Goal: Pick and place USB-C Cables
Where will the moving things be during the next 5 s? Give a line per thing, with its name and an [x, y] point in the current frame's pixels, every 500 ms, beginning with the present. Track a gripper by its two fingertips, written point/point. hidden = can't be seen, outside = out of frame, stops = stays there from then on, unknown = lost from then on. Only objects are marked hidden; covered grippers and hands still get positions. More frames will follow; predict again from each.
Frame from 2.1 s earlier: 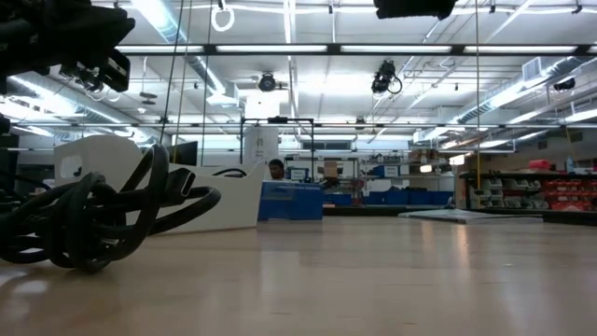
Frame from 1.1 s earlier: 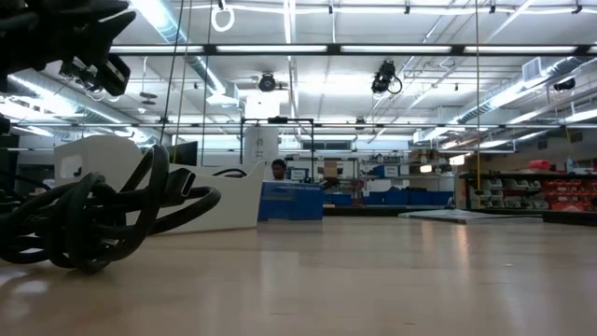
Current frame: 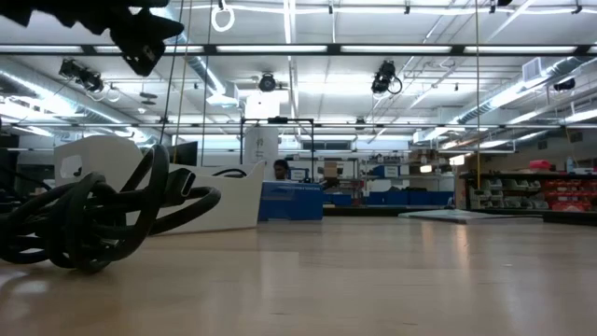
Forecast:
coiled black cable: [101, 213] [101, 213] [101, 213] [101, 213] [102, 201] [103, 182] [142, 110] [218, 25] [195, 70] [166, 138] [153, 167]
white plastic bin: [155, 190] [155, 190] [155, 190] [155, 190] [155, 190] [155, 190] [155, 190] [155, 190] [153, 190] [144, 190] [137, 190]
robot's left gripper: [179, 30]/[166, 5] [193, 55]/[176, 30] [197, 67]/[153, 30] [161, 126]/[94, 106] [151, 190]/[71, 192] [131, 230]/[75, 242] [171, 144]/[151, 140] [258, 15]/[259, 9] [213, 76]/[216, 72] [179, 152]/[188, 149] [168, 171]/[180, 169]

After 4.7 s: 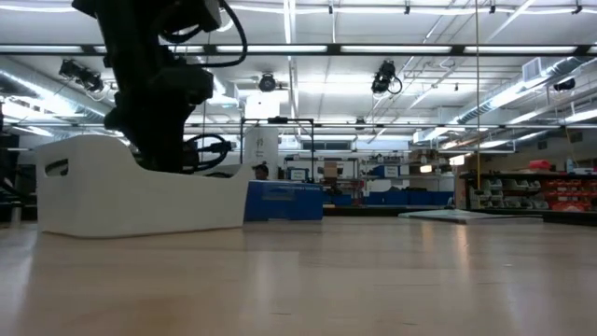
coiled black cable: [155, 165] [151, 168] [155, 165] [132, 181] [143, 169] [132, 177] stops
white plastic bin: [140, 190] [135, 190] [134, 190] [120, 189] [117, 189] stops
robot's left gripper: [169, 168]/[179, 166] [164, 171]/[179, 167] [184, 139]/[196, 133] [176, 175]/[177, 175] [180, 147]/[182, 146] [167, 157]/[171, 157] [172, 125]/[174, 125] [155, 97]/[157, 94] [148, 79]/[148, 78] [150, 76]/[150, 76] [141, 94]/[141, 94]
robot's right gripper: outside outside outside outside outside outside outside outside outside [481, 9]/[470, 25] [466, 38]/[460, 50]

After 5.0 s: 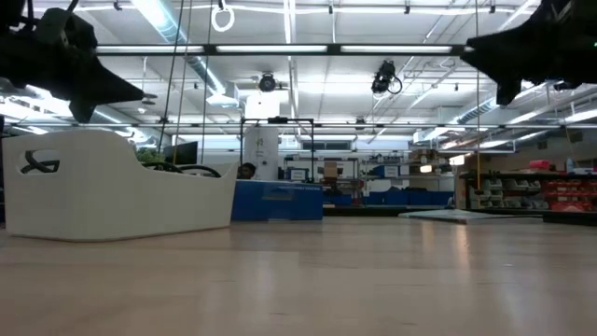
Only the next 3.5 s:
robot's left gripper: [141, 94]/[141, 94] [144, 87]/[144, 87] [144, 73]/[144, 73] [138, 76]/[138, 76] [141, 67]/[139, 63] stops
robot's right gripper: [466, 38]/[460, 50] [460, 62]/[456, 69] stops

